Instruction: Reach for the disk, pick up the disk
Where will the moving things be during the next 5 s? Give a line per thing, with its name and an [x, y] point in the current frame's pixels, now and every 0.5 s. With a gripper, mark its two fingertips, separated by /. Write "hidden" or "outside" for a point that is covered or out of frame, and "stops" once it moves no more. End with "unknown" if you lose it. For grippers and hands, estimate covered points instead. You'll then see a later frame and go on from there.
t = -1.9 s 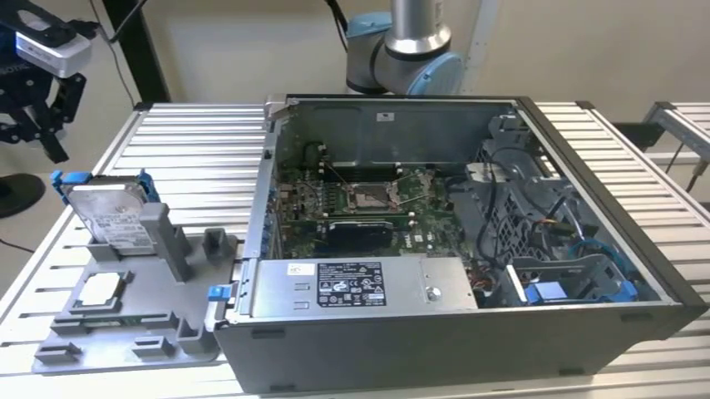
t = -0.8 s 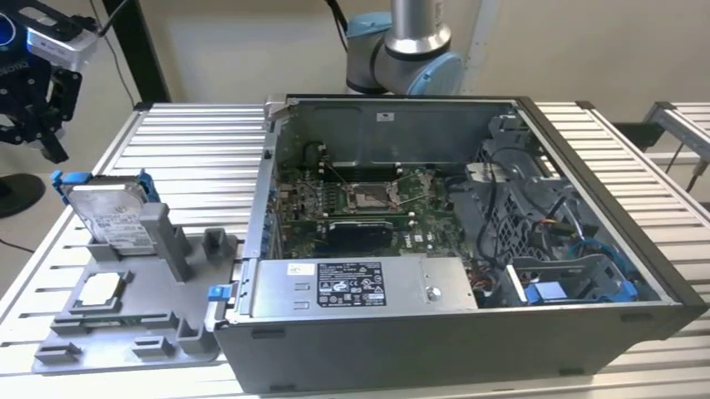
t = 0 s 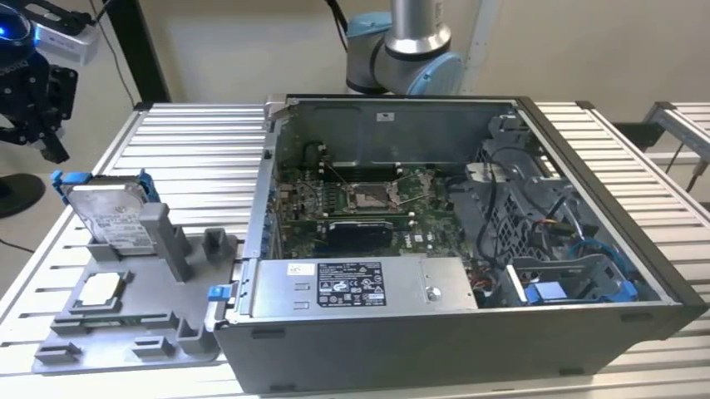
black two-finger gripper: [59, 162]/[63, 158] [59, 162]/[63, 158] [59, 162]/[63, 158] [59, 162]/[63, 158] [59, 162]/[63, 158] [59, 162]/[63, 158] [55, 165]/[66, 156] [50, 169]/[69, 151] [46, 172]/[72, 147] stops

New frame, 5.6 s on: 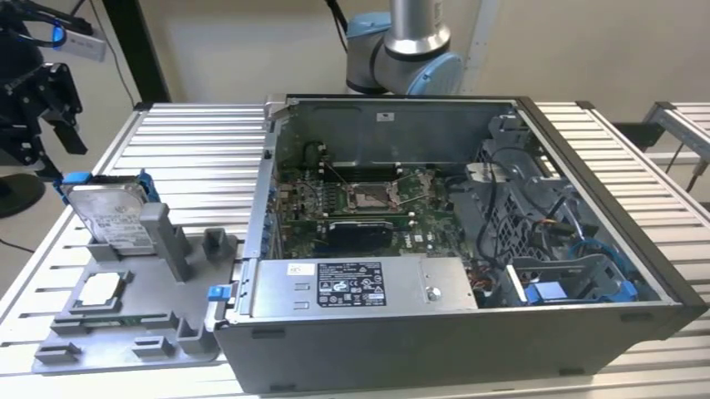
black two-finger gripper: [51, 181]/[78, 153] [54, 184]/[80, 157] [57, 188]/[83, 160] [61, 192]/[86, 164] [64, 195]/[88, 168] [68, 198]/[92, 171] [73, 201]/[97, 174] [78, 204]/[101, 178] [82, 208]/[104, 182] [84, 213]/[106, 187] [85, 217]/[108, 191]

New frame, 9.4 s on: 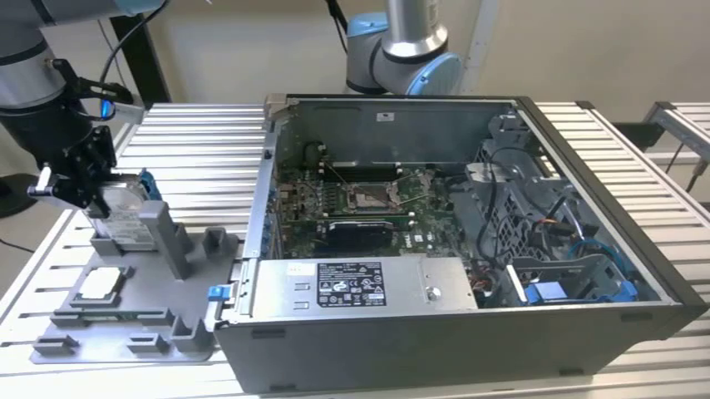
hard disk in blue caddy: [121, 212] [119, 208] [117, 205] [116, 201] [113, 197] [110, 190] [105, 181] [100, 167] [94, 153] [87, 139] [79, 122]
black two-finger gripper: [99, 217]/[110, 203] [97, 214]/[108, 199] [95, 210]/[106, 196] [93, 207]/[104, 192] [89, 202]/[101, 188] [84, 196]/[97, 182] [78, 186]/[90, 172] [69, 172]/[82, 157] [59, 157]/[73, 144] [48, 142]/[63, 129] [36, 125]/[52, 112]

